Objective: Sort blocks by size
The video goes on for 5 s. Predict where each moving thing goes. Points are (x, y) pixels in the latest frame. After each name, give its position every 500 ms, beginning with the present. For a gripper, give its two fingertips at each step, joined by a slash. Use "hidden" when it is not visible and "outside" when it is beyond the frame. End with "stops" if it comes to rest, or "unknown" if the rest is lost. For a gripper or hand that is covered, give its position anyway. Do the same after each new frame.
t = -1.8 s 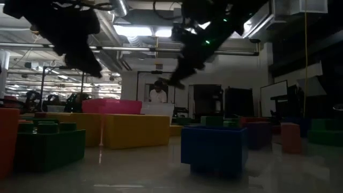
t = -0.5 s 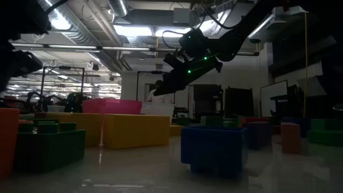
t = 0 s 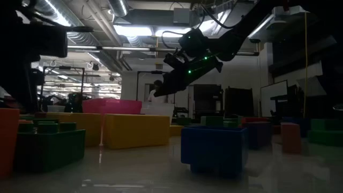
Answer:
long orange block: hidden hidden (48, 106) (111, 64) hidden hidden hidden hidden hidden hidden hidden
flat yellow block: (173, 130) (173, 130) (173, 130) (173, 130) (173, 130) (173, 130) (173, 130) hidden hidden (144, 89) (152, 88)
robot's left gripper: (35, 112)/(28, 105) (41, 131)/(36, 130) (48, 113)/(47, 112) (118, 67)/(118, 67) (139, 71)/(141, 71) (144, 85)/(147, 85) (142, 92)/(148, 92) (142, 93)/(147, 92) (145, 74)/(149, 73) (111, 68)/(112, 66) (87, 70)/(84, 65)
robot's right gripper: (155, 91)/(160, 90) (158, 79)/(162, 80) (181, 52)/(182, 57) (189, 53)/(184, 62) (184, 92)/(176, 94) (178, 105)/(168, 106) (171, 116)/(162, 116) (169, 130)/(161, 129) (160, 114)/(159, 114) (156, 80)/(155, 79) (161, 88)/(161, 87)

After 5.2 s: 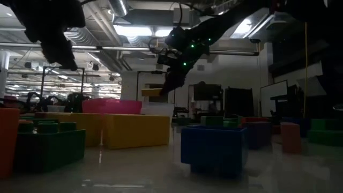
long red block: hidden hidden hidden hidden hidden (82, 88) (144, 78) (144, 84) hidden hidden hidden
flat red block: (272, 129) (272, 129) (272, 129) (272, 129) (272, 129) (272, 129) (272, 129) (272, 129) (272, 129) (272, 129) (263, 126)
green studded block: (47, 146) (47, 146) (47, 146) (48, 146) (52, 147) (62, 151) stops
large yellow block: (74, 130) (74, 130) (74, 130) (74, 130) (78, 130) (87, 131) stops
robot's left gripper: (75, 69)/(73, 61) (35, 67)/(27, 53) (1, 107)/outside outside (10, 129)/outside (109, 80)/(103, 77) (153, 75)/(154, 76) (151, 84)/(154, 84) (151, 95)/(157, 97) (152, 95)/(157, 96) (155, 92)/(160, 94)
robot's right gripper: (161, 91)/(161, 90) (160, 92)/(161, 91) (161, 92)/(162, 91) (165, 92)/(166, 91) (199, 67)/(199, 68) (228, 53)/(226, 55) (244, 85)/(241, 88) (244, 89)/(239, 91) (252, 92)/(244, 96) (277, 109)/(266, 113) (274, 126)/(264, 127)

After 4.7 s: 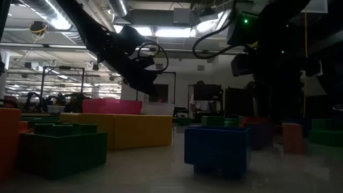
flat red block: (272, 129) (257, 124) (242, 118) (212, 105) (179, 90) (160, 86) (162, 99) (164, 103) hidden hidden hidden
robot's left gripper: (153, 94)/(157, 96) (158, 80)/(163, 81) (137, 64)/(140, 62) (101, 75)/(101, 71) (60, 78)/(65, 70) (29, 75)/(43, 66) outside/(16, 97) outside/(18, 115) outside/(19, 127) (12, 128)/(28, 124) (106, 83)/(113, 74)
robot's right gripper: (274, 117)/(264, 119) (275, 134)/(265, 133) (265, 126)/(260, 127) (206, 84)/(203, 84) (166, 70)/(167, 68) (160, 86)/(162, 84) (156, 82)/(159, 79) (171, 95)/(173, 91) (185, 90)/(185, 87) (212, 67)/(211, 68) (227, 63)/(227, 67)

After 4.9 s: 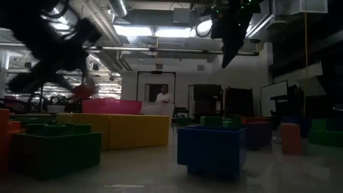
red block: (83, 92) (104, 91) (125, 90) (141, 90) hidden hidden hidden hidden hidden hidden hidden
small dark green block: (236, 122) (236, 122) (236, 122) (236, 122) (236, 122) (236, 122) (221, 117) (183, 104) (146, 92) (123, 84) hidden
robot's left gripper: (86, 95)/(95, 87) (135, 68)/(139, 63) (134, 78)/(140, 75) (142, 86)/(149, 84) (148, 80)/(157, 77) (154, 78)/(162, 73) (166, 72)/(171, 67) (147, 63)/(148, 57) (121, 56)/(117, 45) (110, 61)/(105, 48) (114, 70)/(107, 61)
robot's right gripper: (225, 60)/(225, 64) (237, 74)/(234, 82) (238, 93)/(229, 97) (250, 96)/(234, 96) (254, 105)/(237, 103) (251, 121)/(234, 117) (237, 124)/(230, 122) (164, 68)/(162, 65) (132, 69)/(134, 67) (120, 81)/(123, 79) (151, 70)/(151, 67)

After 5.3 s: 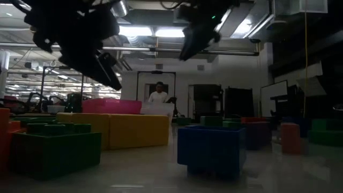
small green block: (212, 123) (212, 123) (212, 123) (212, 123) (212, 123) (209, 123) (206, 123) stops
robot's left gripper: (119, 90)/(109, 86) (118, 109)/(108, 106) (117, 126)/(111, 127) (135, 99)/(133, 97) (140, 73)/(143, 72) (115, 94)/(120, 95) stops
robot's right gripper: (185, 55)/(182, 54) (226, 51)/(221, 54) (242, 66)/(236, 71) (232, 97)/(222, 99) (219, 91)/(209, 94) (214, 112)/(206, 112) (211, 104)/(204, 106) (212, 103)/(206, 107) (208, 104)/(204, 105) (206, 101)/(201, 103) (206, 121)/(202, 120)

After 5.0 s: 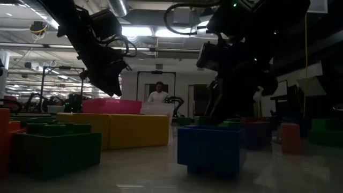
small green block: (205, 123) (184, 114) (142, 64) hidden hidden hidden hidden hidden hidden hidden hidden
red-orange block: hidden hidden hidden hidden hidden hidden hidden hidden hidden (155, 76) (152, 84)
robot's left gripper: (113, 95)/(119, 96) (116, 92)/(122, 92) (115, 72)/(116, 65) (105, 66)/(102, 57) (98, 70)/(91, 60) (83, 96)/(64, 93) (83, 108)/(64, 107) (79, 124)/(59, 125) (89, 125)/(78, 127) (146, 82)/(143, 85) (147, 82)/(149, 85)
robot's right gripper: (206, 121)/(202, 120) (182, 105)/(180, 104) (141, 58)/(144, 59) (118, 72)/(123, 73) (146, 74)/(148, 76) (195, 50)/(194, 55) (217, 42)/(212, 49) (252, 38)/(241, 45) (275, 56)/(262, 60) (235, 83)/(227, 91) (211, 94)/(207, 102)

